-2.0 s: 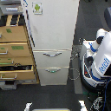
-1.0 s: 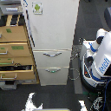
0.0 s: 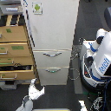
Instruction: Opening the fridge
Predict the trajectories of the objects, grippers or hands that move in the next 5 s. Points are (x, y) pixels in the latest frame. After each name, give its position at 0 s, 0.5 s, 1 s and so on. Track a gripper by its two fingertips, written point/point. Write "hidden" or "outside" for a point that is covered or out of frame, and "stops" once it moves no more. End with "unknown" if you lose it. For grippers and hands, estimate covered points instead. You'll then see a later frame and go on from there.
white fridge door: (51, 23) (51, 23) (51, 23) (51, 23) (51, 23) (51, 23) (51, 23) (51, 23) (51, 23) (51, 24) (50, 26)
robot's right gripper: (37, 81)/(43, 87) (36, 76)/(43, 81) (34, 68)/(42, 72) (28, 59)/(36, 60) (28, 55)/(36, 56) (31, 47)/(39, 48) (28, 40)/(36, 41) (25, 31)/(32, 32) (28, 31)/(33, 32) (30, 36)/(32, 36) (30, 35)/(32, 36)

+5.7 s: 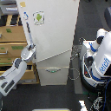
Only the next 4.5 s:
white fridge door: (50, 27) (51, 30) (53, 33) (55, 35) (59, 38) (62, 41) (68, 42) (84, 42) (91, 42) (92, 39)
robot's right gripper: (30, 45)/(32, 45) (33, 53)/(34, 54) (38, 63)/(38, 63) (26, 68)/(26, 69) (31, 56)/(33, 59) (43, 55)/(47, 59) (57, 55)/(63, 60) (63, 54)/(70, 60) (64, 57)/(71, 63) (48, 66)/(56, 74)

